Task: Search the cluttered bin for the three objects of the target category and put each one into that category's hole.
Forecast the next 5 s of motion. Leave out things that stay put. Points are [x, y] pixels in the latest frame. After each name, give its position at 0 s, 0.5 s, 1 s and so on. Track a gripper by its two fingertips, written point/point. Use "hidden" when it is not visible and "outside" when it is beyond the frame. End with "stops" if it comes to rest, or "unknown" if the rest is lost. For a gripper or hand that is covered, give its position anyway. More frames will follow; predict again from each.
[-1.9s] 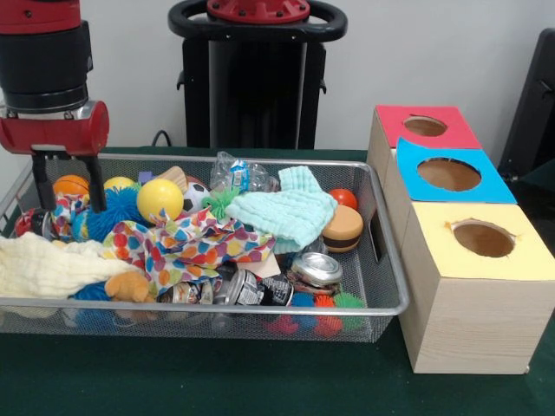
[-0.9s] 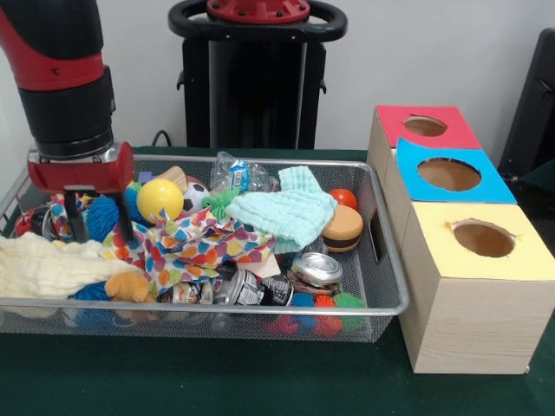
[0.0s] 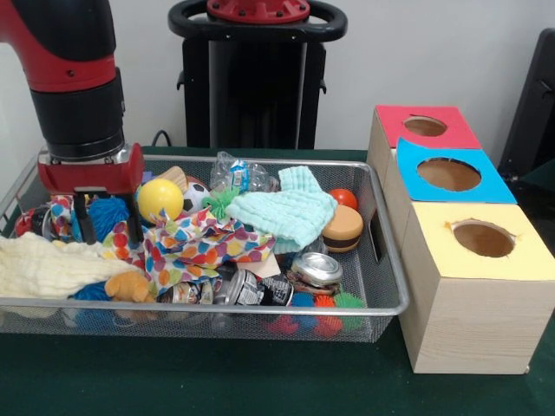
gripper: [128, 242]/[93, 244] [129, 243]/[95, 245] [142, 258]/[109, 260] [155, 276]/[123, 279] [149, 278]/[118, 280] [143, 258]/[111, 260] [143, 245]/[109, 247] [155, 242]/[122, 244] [157, 243]/[123, 245] [163, 268]/[128, 271] [164, 287]/[129, 290]

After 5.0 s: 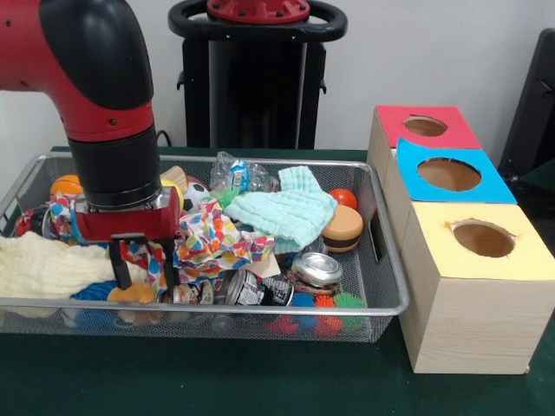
small brown teddy bear: [134, 301] [134, 301] [129, 301] [122, 302] stops
gripper: [164, 287]/[129, 290] [163, 287]/[128, 290] [151, 291]/[116, 294] [124, 300]/[90, 301] [123, 301]/[89, 303] [124, 304]/[89, 305] [124, 304]/[89, 305] [124, 304]/[89, 305] [124, 304]/[89, 305] [124, 304]/[89, 305] [108, 305]/[108, 305]

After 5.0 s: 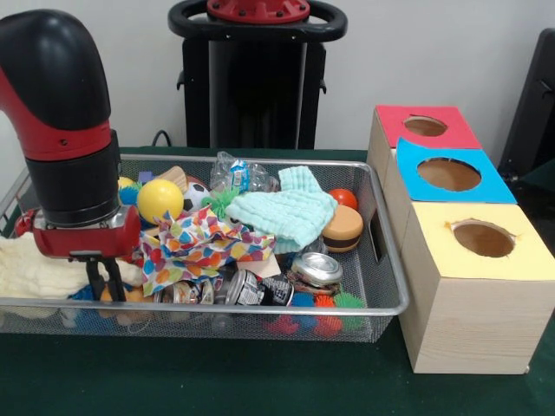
small brown teddy bear: [124, 302] [123, 302] [123, 302] [125, 302] [125, 302] [124, 299] [121, 270] [112, 211] [96, 174] [91, 192] [97, 219]
gripper: [108, 305]/[108, 305] [126, 306]/[91, 308] [126, 306]/[91, 308] [110, 307]/[110, 307] [110, 307]/[110, 307] [110, 305]/[110, 305] [103, 287]/[103, 287] [95, 210]/[95, 210] [73, 170]/[73, 170] [71, 181]/[71, 181] [78, 220]/[78, 220]

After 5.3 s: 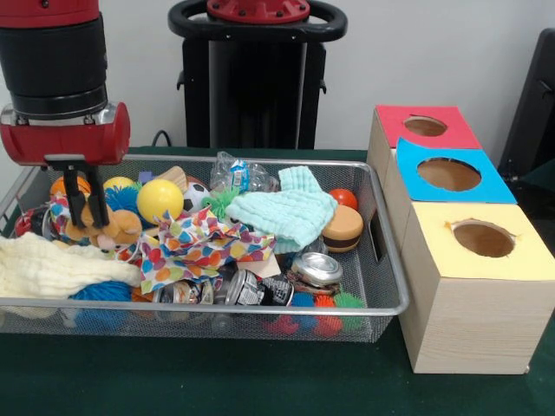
small brown teddy bear: [105, 227] [106, 227] [121, 220] [145, 211] [178, 202] [217, 192] [263, 176] [294, 163] [295, 160] [293, 173] [293, 184]
gripper: [84, 226]/[84, 226] [86, 227]/[86, 227] [97, 220]/[97, 220] [122, 213]/[122, 213] [148, 204]/[148, 204] [192, 195]/[192, 195] [237, 180]/[237, 180] [284, 160]/[284, 160] [284, 154]/[284, 154] [280, 163]/[280, 163] [282, 182]/[282, 182]

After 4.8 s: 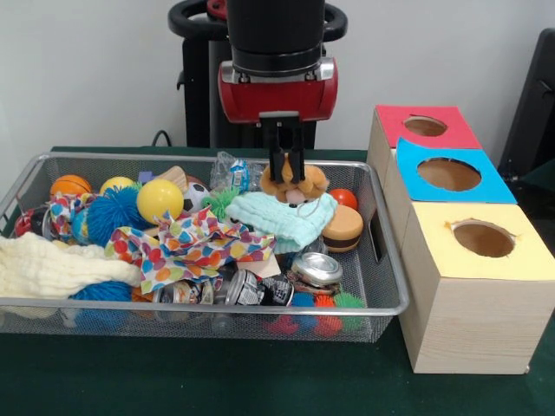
small brown teddy bear: [293, 183] [293, 186] [297, 159] [306, 146] [301, 145] [300, 145] [300, 144] [301, 138] [304, 126] [338, 94] [380, 71]
gripper: [282, 181]/[282, 181] [281, 183]/[281, 183] [285, 154]/[285, 154] [293, 138]/[293, 138] [288, 136]/[288, 136] [286, 136]/[286, 136] [286, 135]/[286, 135] [286, 135]/[286, 135] [291, 118]/[291, 118] [326, 87]/[326, 87] [372, 63]/[372, 63]

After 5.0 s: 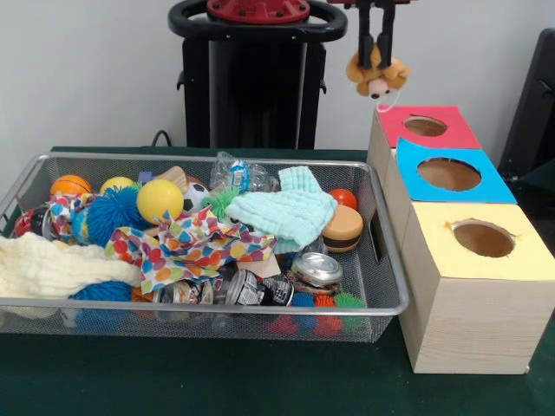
small brown teddy bear: [377, 72] [402, 61] [391, 59] [399, 54] [402, 53] [369, 60] [325, 66] [334, 68] [384, 74] [415, 87] [421, 96]
gripper: [372, 63]/[372, 63] [395, 52]/[395, 52] [381, 51]/[381, 51] [394, 43]/[394, 43] [398, 45]/[398, 45] [354, 52]/[354, 52] [301, 58]/[301, 58] [324, 58]/[324, 58] [384, 68]/[384, 68] [408, 81]/[408, 81] [412, 91]/[412, 91]

